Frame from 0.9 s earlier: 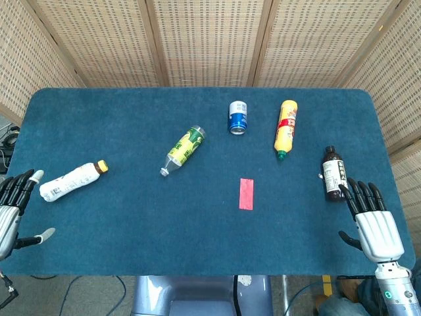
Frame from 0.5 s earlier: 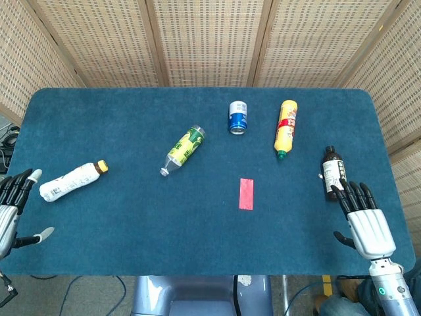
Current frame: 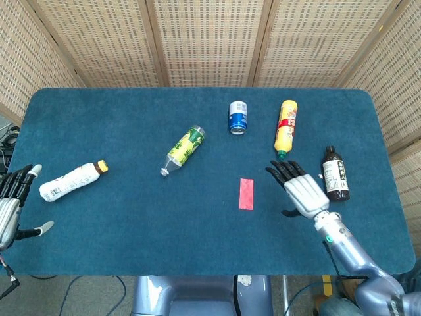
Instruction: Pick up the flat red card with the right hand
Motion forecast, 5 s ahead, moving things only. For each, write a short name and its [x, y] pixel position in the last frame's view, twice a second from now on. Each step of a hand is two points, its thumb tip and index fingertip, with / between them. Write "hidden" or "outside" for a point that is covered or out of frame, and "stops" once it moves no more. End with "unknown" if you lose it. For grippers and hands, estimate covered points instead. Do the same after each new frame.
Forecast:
right robot hand: [283, 212]/[266, 169] [256, 214]/[235, 174] [243, 213]/[225, 177] [244, 210]/[228, 174] [251, 201]/[236, 163] [249, 206]/[235, 172] [244, 208]/[230, 173] [243, 207]/[238, 189] [245, 209]/[243, 201] [249, 208]/[247, 201] [250, 207]/[249, 201]

